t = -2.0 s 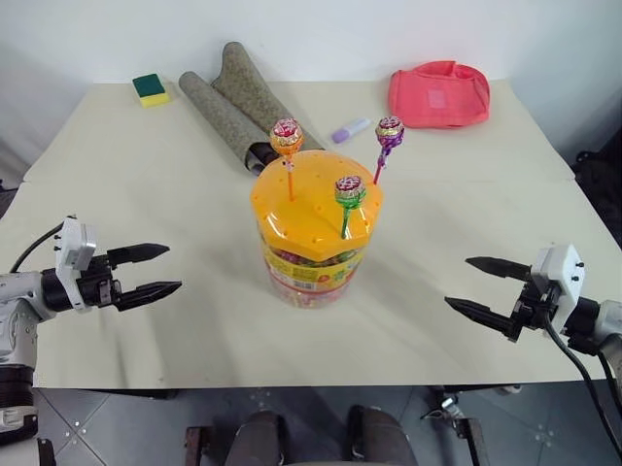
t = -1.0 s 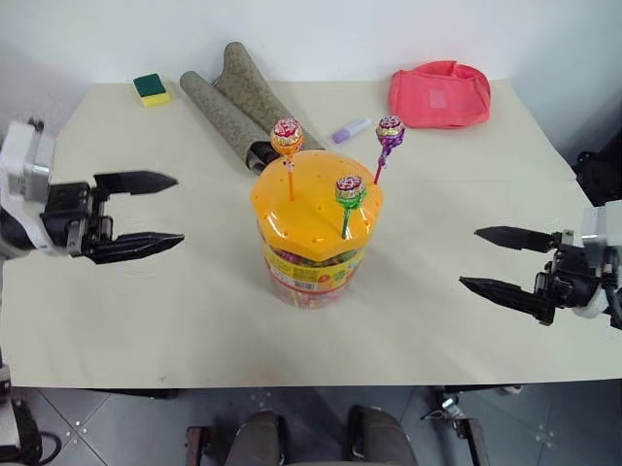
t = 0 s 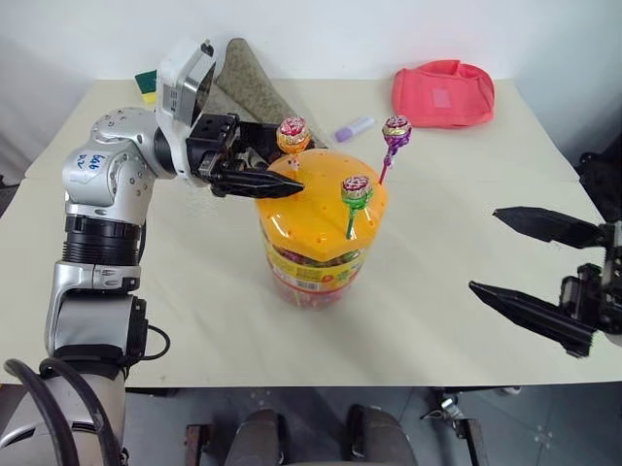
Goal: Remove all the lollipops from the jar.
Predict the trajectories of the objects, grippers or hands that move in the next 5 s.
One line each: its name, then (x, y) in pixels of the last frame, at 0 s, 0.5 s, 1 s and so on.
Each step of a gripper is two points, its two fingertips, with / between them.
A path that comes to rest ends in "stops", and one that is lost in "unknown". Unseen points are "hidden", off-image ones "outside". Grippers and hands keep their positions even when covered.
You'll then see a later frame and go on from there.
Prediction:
orange lollipop: (289, 155) (302, 120) (243, 95) (162, 259) (163, 258) (163, 252) stops
green lollipop: (349, 204) (337, 198) (337, 198) (337, 198) (337, 198) (337, 198) (337, 198) (337, 198) (337, 198) (333, 197) (393, 188)
left gripper: (309, 139)/(305, 186) (313, 138)/(313, 148) (244, 106)/(250, 114) (163, 262)/(167, 267) (172, 254)/(176, 260) (182, 192)/(187, 205) (191, 149)/(187, 201) (193, 174)/(186, 225) (192, 180)/(183, 235) (197, 174)/(187, 230) (202, 167)/(192, 220)
right gripper: (493, 214)/(468, 283) (531, 224)/(499, 291) (509, 233)/(480, 299) (476, 215)/(455, 278) (468, 208)/(448, 270) (462, 200)/(443, 265) (409, 195)/(400, 266) (344, 195)/(345, 273) (316, 199)/(318, 229) (318, 205)/(317, 214) (374, 197)/(374, 206)

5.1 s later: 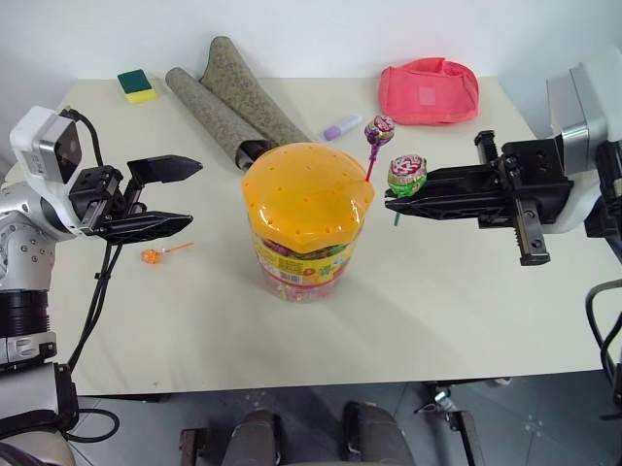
green lollipop: (405, 186) (450, 219) (482, 255) (502, 253) (477, 250) stops
purple lollipop: (376, 145) (376, 145) (376, 145) (376, 145) (376, 145) (376, 145) (377, 128) (378, 108) (499, 154) (543, 253) (548, 268)
left gripper: (203, 166)/(193, 217) (201, 171)/(187, 227) (195, 174)/(177, 237) (195, 149)/(174, 218) (198, 149)/(179, 215) (200, 137)/(185, 196) (194, 144)/(178, 204) (192, 148)/(175, 210) (202, 145)/(190, 204) (207, 151)/(200, 205) (199, 163)/(197, 212)
right gripper: (385, 195)/(385, 204) (438, 223)/(436, 228) (476, 254)/(473, 257) (495, 253)/(464, 265) (521, 179)/(489, 209) (398, 123)/(382, 165) (370, 110)/(359, 144) (356, 92)/(351, 112) (484, 143)/(476, 153) (529, 243)/(524, 246) (517, 246)/(510, 260)

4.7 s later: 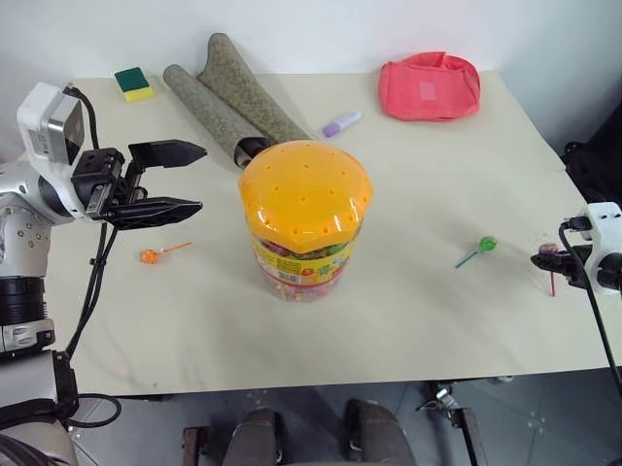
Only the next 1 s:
left gripper: (207, 152)/(203, 205) (193, 171)/(193, 217) (180, 189)/(184, 229)
right gripper: (535, 255)/(531, 258) (505, 239)/(497, 261) (475, 224)/(463, 264)

